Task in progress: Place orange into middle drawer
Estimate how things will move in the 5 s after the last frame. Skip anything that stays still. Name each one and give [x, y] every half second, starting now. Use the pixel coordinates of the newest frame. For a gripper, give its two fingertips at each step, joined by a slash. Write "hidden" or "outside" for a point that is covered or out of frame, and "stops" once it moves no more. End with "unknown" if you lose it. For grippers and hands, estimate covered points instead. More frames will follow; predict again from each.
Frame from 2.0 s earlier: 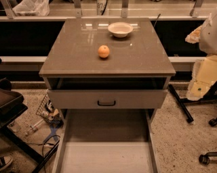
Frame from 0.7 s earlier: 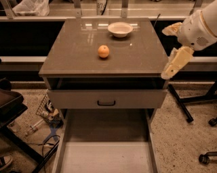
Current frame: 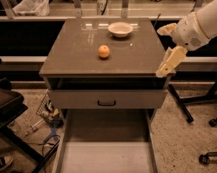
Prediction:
orange: [104, 51] [104, 51] [104, 51] [104, 51] [104, 51] [104, 51] [103, 51] [103, 50] [102, 42] [110, 24] [115, 3]
robot gripper: [159, 75]/[158, 31] [136, 55]/[147, 22] [121, 49]/[136, 22] [110, 50]/[125, 27] [101, 52]/[114, 34] [95, 53]/[105, 39] [95, 50]/[99, 43] [95, 49]/[98, 43] [94, 41]/[97, 35] [102, 22]/[105, 16] [105, 0]/[109, 0]

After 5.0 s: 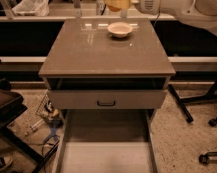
orange: [115, 3] [122, 20] [129, 36] [129, 60] [129, 84] [124, 110] [119, 118] [111, 127] [101, 138] [94, 145] [91, 147]
robot gripper: [105, 0]/[109, 0] [112, 17]/[117, 11] [119, 33]/[124, 23] [119, 57]/[125, 48] [120, 81]/[126, 74] [115, 109]/[121, 101] [111, 117]/[117, 108] [103, 127]/[109, 118] [94, 140]/[98, 131] [88, 148]/[91, 139] [85, 150]/[88, 141]

